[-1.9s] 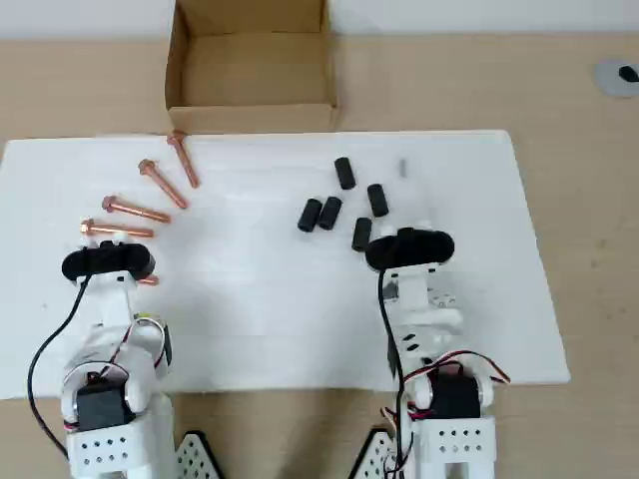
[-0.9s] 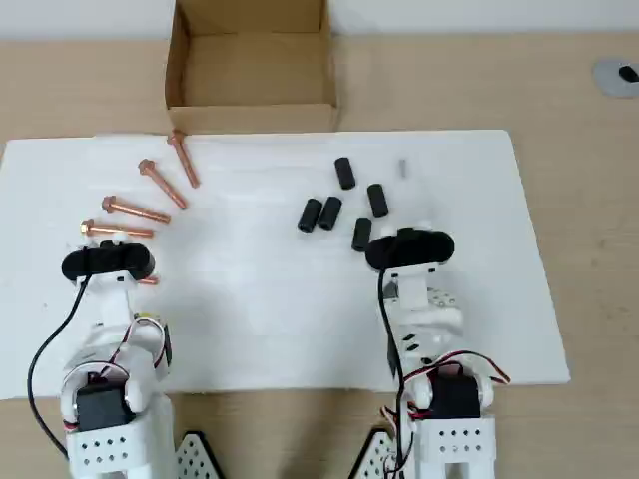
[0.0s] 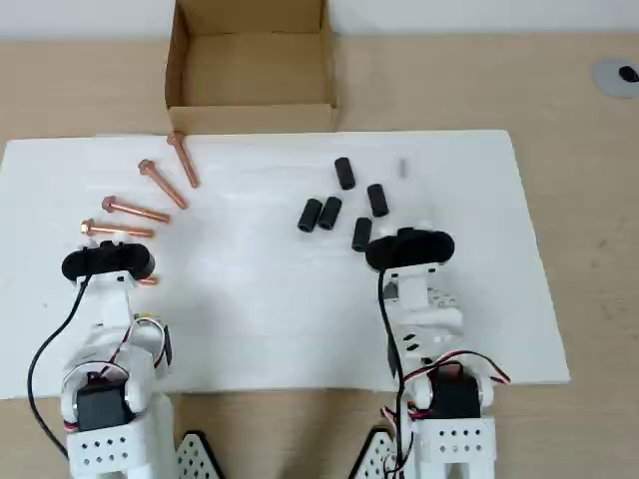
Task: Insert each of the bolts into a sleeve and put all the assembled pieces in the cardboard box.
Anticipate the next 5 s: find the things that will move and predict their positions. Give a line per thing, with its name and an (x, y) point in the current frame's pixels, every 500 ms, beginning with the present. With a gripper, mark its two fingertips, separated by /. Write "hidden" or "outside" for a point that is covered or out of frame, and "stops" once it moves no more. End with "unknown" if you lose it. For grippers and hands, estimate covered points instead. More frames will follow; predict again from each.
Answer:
left gripper: (132, 292)/(141, 292) (132, 292)/(141, 292) (132, 292)/(141, 292) (132, 292)/(141, 292) (120, 271)/(131, 271) (126, 214)/(144, 212) (154, 161)/(179, 157) (157, 165)/(182, 157) (161, 168)/(184, 157) (165, 169)/(189, 156) (167, 170)/(190, 160)
right gripper: (397, 276)/(406, 276) (397, 276)/(406, 276) (397, 276)/(406, 276) (397, 276)/(406, 276) (401, 259)/(417, 259) (399, 214)/(424, 212) (386, 177)/(417, 172) (379, 191)/(410, 184) (373, 202)/(404, 195) stops

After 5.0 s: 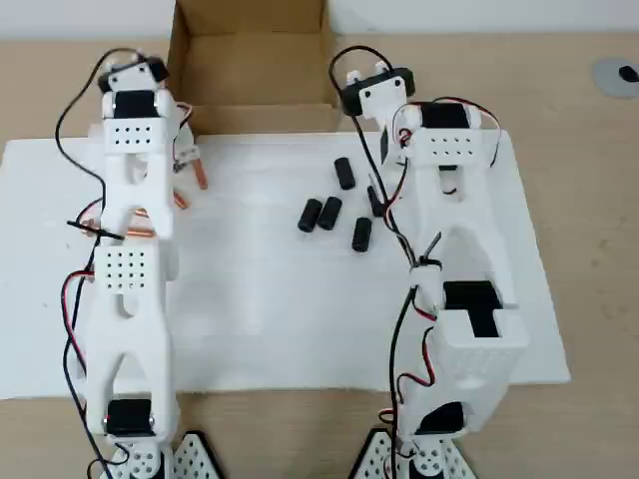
copper bolt: (196, 161) (196, 161) (196, 161) (203, 159) (203, 159) (203, 159) (201, 161) (195, 142) (189, 145) (186, 170) (183, 195)
left gripper: (167, 170)/(190, 160) (162, 159)/(187, 149) (162, 158)/(187, 147) (171, 173)/(196, 161) (172, 168)/(197, 156) (183, 165)/(206, 152) (191, 161)/(205, 153) (187, 141)/(197, 135) (181, 144)/(192, 139) (179, 171)/(192, 167) (177, 198)/(192, 196)
right gripper: (374, 200)/(405, 193) (376, 196)/(406, 190) (376, 194)/(407, 188) (376, 196)/(407, 190) (376, 198)/(407, 191) (373, 206)/(405, 198) (372, 208)/(404, 200) (372, 208)/(404, 200) (361, 212)/(394, 205) (342, 218)/(377, 212) (323, 224)/(359, 220)

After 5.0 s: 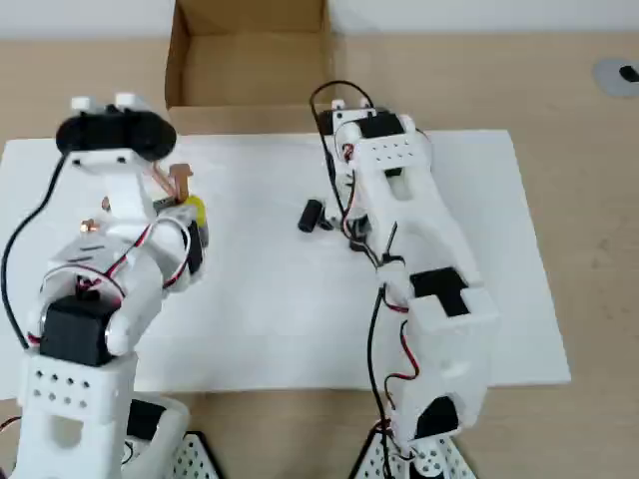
copper bolt: (183, 195) (183, 199) (183, 201) (174, 203) (139, 214) (138, 223) (137, 232) (165, 233) (212, 228) (233, 227) (243, 234)
black sleeve: (361, 235) (362, 235) (365, 236) (366, 241) hidden hidden (266, 285) stops
left gripper: (177, 198)/(192, 196) (176, 202)/(191, 200) (176, 204)/(191, 202) (167, 204)/(183, 203) (131, 209)/(150, 208) (127, 218)/(148, 215) (123, 227)/(145, 222) (151, 226)/(173, 222) (198, 219)/(220, 217) (221, 217)/(242, 216) (231, 224)/(252, 224)
right gripper: (323, 224)/(359, 220) (331, 226)/(365, 223) (346, 235)/(374, 229) (355, 237)/(377, 229) (346, 209)/(369, 202) (308, 245)/(330, 234) (270, 282)/(292, 266) (253, 296)/(276, 277) stops

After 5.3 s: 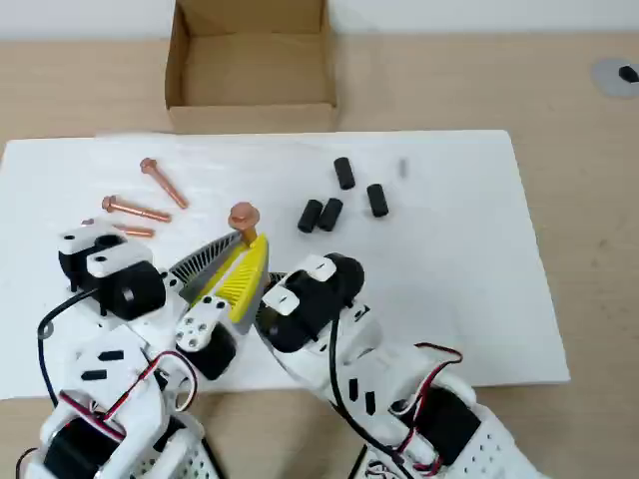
copper bolt: (254, 244) (251, 242) (250, 245) (249, 252) (251, 266) (272, 289) (303, 249) hidden hidden (303, 89) (303, 90)
black sleeve: (265, 286) (265, 287) (264, 288) hidden hidden hidden (303, 251) hidden hidden hidden (305, 100)
left gripper: (242, 233)/(264, 236) (237, 231)/(259, 233) (237, 233)/(258, 235) (236, 240)/(262, 240) (234, 248)/(270, 247) (231, 252)/(269, 262) (187, 262)/(227, 270) (154, 233)/(189, 230) (139, 213)/(170, 202) (146, 196)/(176, 179) (144, 180)/(170, 160)
right gripper: (253, 296)/(277, 276) (253, 296)/(276, 276) (253, 297)/(275, 276) (253, 297)/(275, 276) (254, 297)/(276, 277) (263, 289)/(285, 270) (287, 235)/(311, 222) (275, 127)/(297, 117) (279, 76)/(301, 70) (297, 100)/(320, 94) (299, 106)/(329, 99)

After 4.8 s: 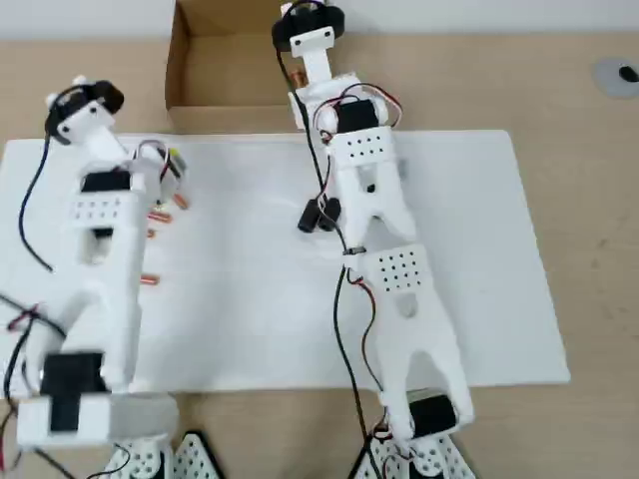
copper bolt: (163, 184) (167, 182) (174, 181) (176, 184) (178, 187) (171, 168) (164, 150) (161, 132) (169, 164) (136, 183) (134, 201)
left gripper: (148, 174)/(176, 153) (142, 182)/(168, 163) (146, 180)/(169, 164) (156, 180)/(174, 168) (165, 180)/(178, 173) (160, 163)/(173, 156) (156, 146)/(168, 140) (154, 126)/(166, 122) (161, 146)/(176, 144) (128, 177)/(146, 175) (124, 194)/(144, 190)
right gripper: (297, 103)/(321, 97) (300, 109)/(333, 102) (300, 111)/(333, 104) (300, 111)/(333, 104) (300, 111)/(333, 104) (299, 101)/(332, 94) (298, 92)/(331, 84) (304, 92)/(337, 86) (310, 105)/(343, 99) (313, 136)/(346, 132) (325, 167)/(358, 163)

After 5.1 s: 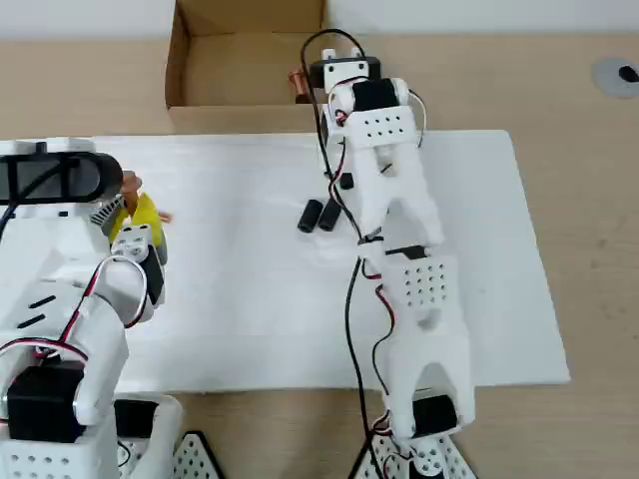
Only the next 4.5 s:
copper bolt: (134, 205) (134, 206) (135, 210) (135, 213) (135, 215) (136, 219) (136, 219) (127, 214) (113, 207) (99, 200)
black sleeve: (344, 173) (344, 173) (344, 173) (344, 175) hidden hidden (355, 169) (340, 172) (315, 187) (290, 202)
left gripper: (123, 198)/(144, 194) (124, 199)/(145, 195) (125, 203)/(146, 199) (126, 208)/(147, 204) (127, 210)/(147, 206) (128, 214)/(148, 210) (128, 214)/(148, 210) (116, 206)/(138, 201) (96, 194)/(121, 186) (77, 182)/(104, 171)
right gripper: (327, 173)/(360, 169) (329, 180)/(361, 170) (332, 185)/(363, 171) (337, 184)/(365, 172) (342, 180)/(367, 170) (344, 182)/(365, 173) (345, 174)/(366, 166) (329, 177)/(351, 168) (303, 194)/(327, 181) (278, 210)/(303, 194)

